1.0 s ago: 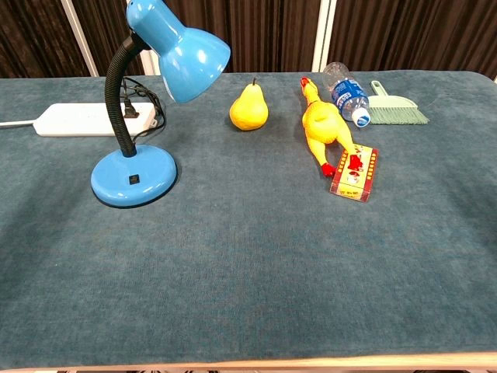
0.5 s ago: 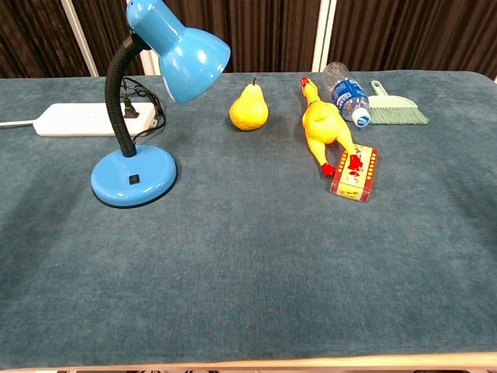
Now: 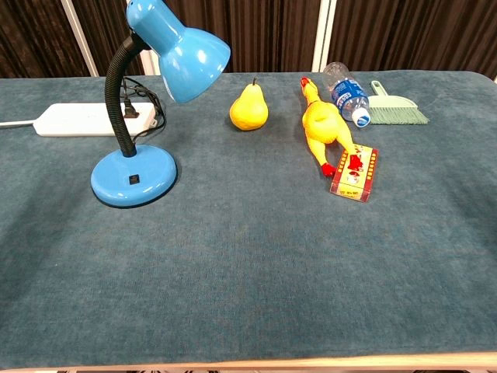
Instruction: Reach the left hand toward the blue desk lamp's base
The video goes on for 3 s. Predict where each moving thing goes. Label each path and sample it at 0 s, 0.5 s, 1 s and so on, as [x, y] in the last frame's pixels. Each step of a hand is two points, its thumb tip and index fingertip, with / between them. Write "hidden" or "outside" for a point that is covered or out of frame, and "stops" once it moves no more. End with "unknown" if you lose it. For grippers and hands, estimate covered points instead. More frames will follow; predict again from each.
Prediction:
left robot hand: outside [0, 159]/[30, 120] [68, 198]/[108, 161] [101, 207]/[136, 173] [107, 211]/[141, 178] [102, 210]/[137, 177] [101, 216]/[137, 181]

